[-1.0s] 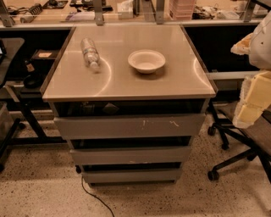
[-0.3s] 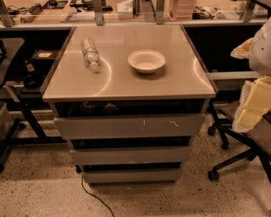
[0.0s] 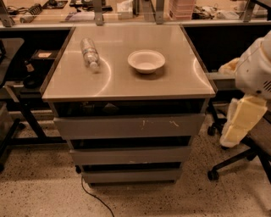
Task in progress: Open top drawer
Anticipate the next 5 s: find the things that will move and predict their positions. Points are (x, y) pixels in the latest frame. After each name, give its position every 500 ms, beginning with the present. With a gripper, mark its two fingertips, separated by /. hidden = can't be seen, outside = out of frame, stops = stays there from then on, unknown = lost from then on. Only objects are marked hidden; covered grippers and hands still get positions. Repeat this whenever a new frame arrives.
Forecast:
robot gripper with yellow fingers: (220, 70)/(225, 145) (200, 93)/(205, 161) (186, 108)/(188, 169) (177, 111)/(179, 168) (171, 113)/(173, 166) (168, 112)/(169, 163) (166, 112)/(167, 159) (164, 111)/(165, 156) (164, 111)/(164, 154) (166, 114)/(167, 159) (169, 118)/(170, 163)

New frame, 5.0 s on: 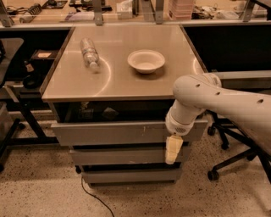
gray drawer: (130, 124) (130, 126) (130, 129) (130, 134) (130, 134) (130, 136) (130, 138) (130, 140) (130, 142) (130, 144) (130, 146)
robot gripper with yellow fingers: (169, 118)/(170, 163) (168, 124)/(169, 155) (168, 135)/(168, 145) (169, 143)/(170, 152) (170, 143)/(170, 151) (172, 146)/(172, 155) (173, 150)/(174, 159) (175, 154)/(176, 162) (178, 158)/(180, 167) (179, 159)/(181, 168) (182, 162)/(184, 171)

